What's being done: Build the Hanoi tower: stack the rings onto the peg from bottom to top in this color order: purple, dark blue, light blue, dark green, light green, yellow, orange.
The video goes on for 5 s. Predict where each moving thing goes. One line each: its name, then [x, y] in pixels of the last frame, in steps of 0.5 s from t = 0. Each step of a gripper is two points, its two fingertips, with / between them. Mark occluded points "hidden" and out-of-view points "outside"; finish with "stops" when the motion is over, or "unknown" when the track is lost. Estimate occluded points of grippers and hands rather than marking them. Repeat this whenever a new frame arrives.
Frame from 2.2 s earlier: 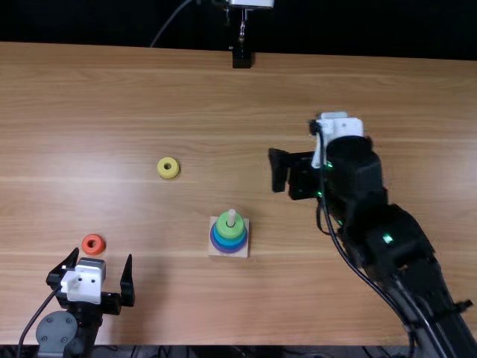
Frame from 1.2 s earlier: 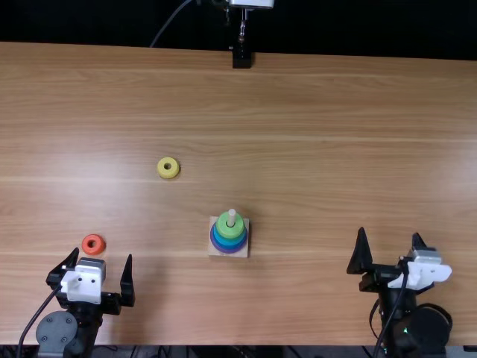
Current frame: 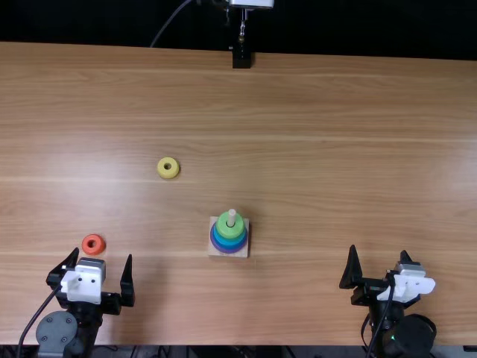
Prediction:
robot's left gripper: [81, 250]/[131, 257] [82, 250]/[131, 257] [81, 250]/[131, 257] [78, 255]/[127, 260] [65, 213]/[120, 220] [92, 190]/[142, 197] [130, 162]/[174, 172] [132, 164]/[174, 175] [142, 161]/[183, 173] [143, 164]/[183, 177] [150, 166]/[186, 176]

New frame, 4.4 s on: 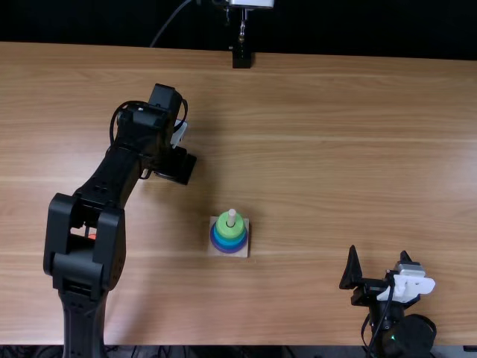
robot's left gripper: [143, 164]/[183, 176] [147, 165]/[185, 177] [163, 164]/[183, 170] [153, 160]/[175, 165] [159, 160]/[182, 166] [191, 198]/[214, 209] [210, 196]/[232, 210] [221, 202]/[242, 218] [224, 203]/[245, 218] [222, 206]/[243, 222] [228, 201]/[248, 216]

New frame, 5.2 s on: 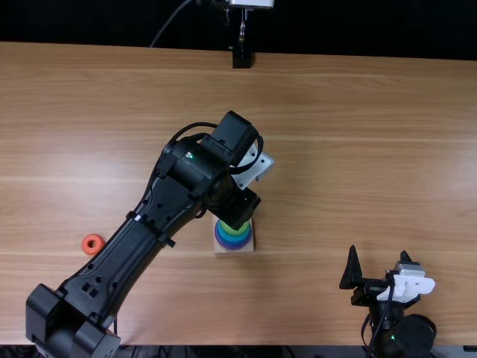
robot's left gripper: [228, 200]/[249, 216] [218, 192]/[250, 216] [169, 131]/[214, 151] [67, 186]/[123, 194] [63, 222]/[115, 226] [55, 231]/[105, 230] [60, 244]/[109, 241] [73, 258]/[118, 255] [72, 243]/[117, 240] stops

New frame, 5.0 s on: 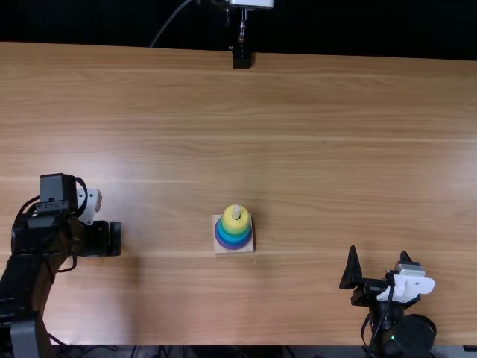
robot's left gripper: [73, 243]/[117, 241] [74, 245]/[117, 243] [80, 246]/[111, 244] [83, 245]/[104, 244] [91, 226]/[114, 227] [140, 199]/[163, 206] [186, 195]/[208, 204] [214, 196]/[236, 206] [224, 202]/[245, 212] [229, 204]/[250, 214] [224, 203]/[253, 217]

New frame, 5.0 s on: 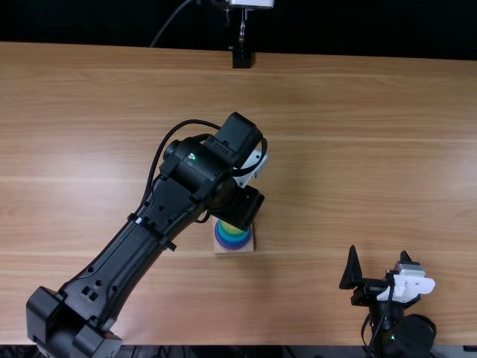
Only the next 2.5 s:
robot's left gripper: [224, 203]/[253, 217] [205, 171]/[245, 185] [84, 150]/[137, 151] [62, 210]/[115, 208] [81, 241]/[130, 243] [77, 242]/[127, 244]

